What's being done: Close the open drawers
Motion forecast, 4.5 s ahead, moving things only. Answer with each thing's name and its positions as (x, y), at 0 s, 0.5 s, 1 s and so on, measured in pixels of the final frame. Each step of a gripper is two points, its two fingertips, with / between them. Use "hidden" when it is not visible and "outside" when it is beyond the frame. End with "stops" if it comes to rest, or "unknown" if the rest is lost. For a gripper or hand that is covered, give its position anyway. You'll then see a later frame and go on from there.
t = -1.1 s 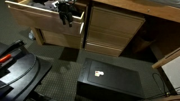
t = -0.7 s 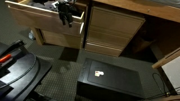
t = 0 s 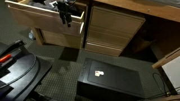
wooden drawer with clothes: (48, 16) (48, 16) (48, 16) (48, 16) (49, 16) (51, 15) (52, 14) (55, 12) (59, 10) (60, 10)
robot gripper: (64, 24)/(69, 27) (60, 16)/(61, 17) (59, 17)/(59, 18) (62, 25)/(62, 26) (67, 25)/(67, 26) (70, 26)/(71, 27) (71, 23)/(71, 24) (71, 18)/(71, 19) (68, 12)/(69, 13) (67, 16)/(68, 18)

